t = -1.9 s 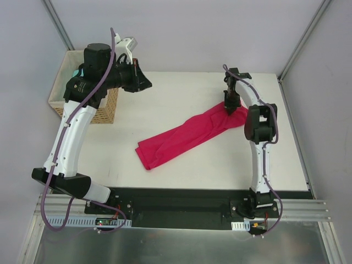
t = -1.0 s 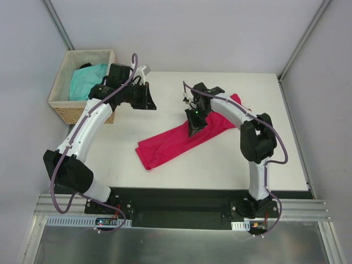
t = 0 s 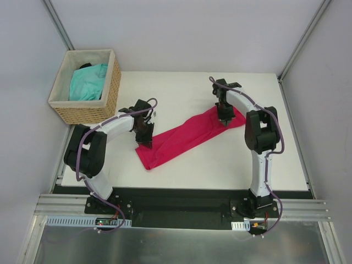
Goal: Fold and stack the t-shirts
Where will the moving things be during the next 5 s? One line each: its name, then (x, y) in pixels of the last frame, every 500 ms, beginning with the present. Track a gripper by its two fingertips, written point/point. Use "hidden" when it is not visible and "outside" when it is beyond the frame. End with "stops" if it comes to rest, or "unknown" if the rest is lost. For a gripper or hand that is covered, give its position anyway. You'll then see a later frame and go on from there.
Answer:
red t-shirt: (190, 134) (190, 134) (192, 134) (188, 132) (184, 132) (181, 134) stops
robot's left gripper: (151, 147)/(152, 147) (152, 147)/(153, 147) (155, 147)/(155, 147) (158, 157)/(159, 157) (179, 162)/(179, 162) (180, 165)/(180, 165) (176, 166)/(176, 166) (181, 145)/(182, 145) (183, 118)/(184, 118) (170, 108)/(171, 107) (177, 115)/(177, 115)
robot's right gripper: (226, 126)/(226, 126) (229, 120)/(229, 120) (227, 122)/(227, 122) (217, 111)/(217, 111) (183, 110)/(183, 110) (183, 104)/(183, 104) (186, 96)/(186, 96) (194, 89)/(194, 89) (202, 113)/(204, 113) (209, 139)/(209, 139) (196, 124)/(196, 124)

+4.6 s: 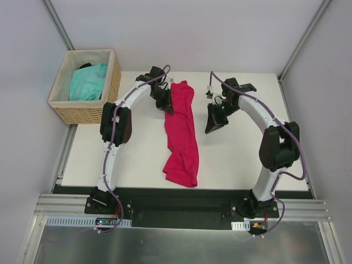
red t-shirt: (181, 134) (181, 133) (181, 133) (183, 125) (182, 122) (181, 120) stops
robot's left gripper: (173, 113)/(173, 113) (177, 114)/(177, 114) (176, 114)/(176, 114) (178, 102)/(178, 102) (175, 98)/(184, 94) (174, 97)/(176, 96) (168, 139)/(168, 139) (164, 159)/(165, 159) (165, 155)/(165, 155) (169, 150)/(169, 150) (169, 154)/(169, 154)
robot's right gripper: (206, 133)/(206, 133) (195, 123)/(196, 123) (200, 127)/(204, 128) (202, 131)/(206, 131) (201, 128)/(205, 128) (196, 119)/(197, 119) (200, 138)/(200, 138) (196, 156)/(196, 156) (195, 147)/(195, 147) (192, 143)/(192, 143) (190, 141)/(190, 141)

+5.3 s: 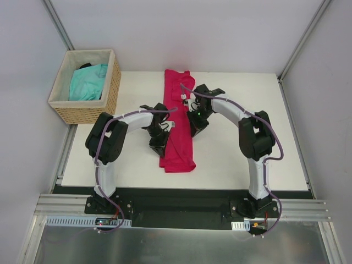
robot's left gripper: (164, 157)/(164, 157) (166, 151)/(167, 151) (158, 148)/(166, 150) (155, 164)/(159, 165) (157, 163)/(162, 164) (162, 161)/(165, 162) (162, 162)/(163, 162) (159, 163)/(159, 163) (156, 165)/(156, 165) (152, 165)/(157, 167) (160, 153)/(160, 153)
robot's right gripper: (192, 136)/(192, 136) (190, 135)/(190, 135) (187, 138)/(187, 138) (187, 139)/(187, 139) (188, 139)/(188, 139) (188, 139)/(188, 139) (188, 139)/(188, 139) (189, 139)/(189, 139) (189, 138)/(189, 138) (190, 136)/(190, 136) (199, 142)/(199, 142)

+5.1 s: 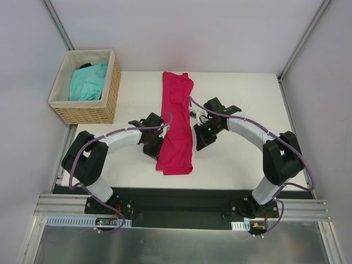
robot's left gripper: (158, 158)/(158, 158) (166, 150)/(166, 150) (161, 153)/(161, 154) (153, 160)/(154, 161) (160, 146)/(161, 146) (158, 158)/(158, 158) (159, 156)/(160, 156) (160, 159)/(160, 159) (155, 165)/(156, 166) (154, 165)/(155, 165) (152, 157)/(159, 159)
robot's right gripper: (197, 150)/(197, 150) (195, 158)/(195, 158) (191, 150)/(191, 150) (192, 150)/(192, 150) (193, 154)/(193, 154) (193, 162)/(193, 162) (186, 163)/(186, 163) (187, 169)/(187, 169) (188, 169)/(188, 169) (189, 166)/(191, 164) (193, 160)/(199, 156)

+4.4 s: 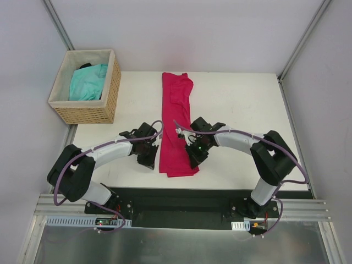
robot's left gripper: (153, 168)/(154, 168) (154, 155)/(159, 157) (152, 159)/(160, 161) (151, 158)/(159, 160) (150, 160)/(158, 162) (153, 160)/(160, 162) (156, 162)/(162, 163) (159, 164)/(162, 165) (157, 164)/(165, 166) (154, 165)/(162, 167) (157, 167)/(164, 168)
robot's right gripper: (191, 168)/(191, 168) (190, 157)/(195, 153) (199, 166)/(206, 165) (195, 167)/(200, 167) (195, 170)/(200, 170) (193, 172)/(197, 173) (189, 170)/(193, 170) stops

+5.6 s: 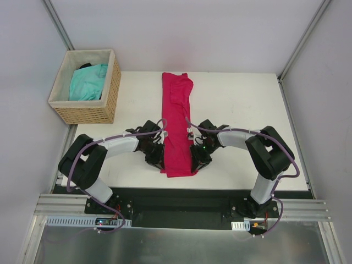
red t-shirt: (178, 127) (178, 127) (179, 131) (178, 131) (178, 128) (179, 123) (179, 120) (179, 118) stops
robot's left gripper: (163, 168)/(164, 168) (163, 168)/(163, 168) (159, 169)/(160, 169) (157, 172)/(157, 172) (162, 153)/(162, 153) (162, 135)/(163, 135) (167, 131)/(167, 131) (166, 124)/(167, 124) (167, 121)/(167, 121) (165, 121)/(165, 121) (162, 123)/(165, 123)
robot's right gripper: (192, 172)/(193, 172) (194, 170)/(194, 170) (198, 175)/(198, 175) (197, 174)/(197, 174) (194, 155)/(194, 155) (195, 139)/(195, 139) (194, 134)/(194, 134) (193, 125)/(193, 125) (192, 124)/(192, 124) (188, 122)/(188, 122) (191, 122)/(195, 122)

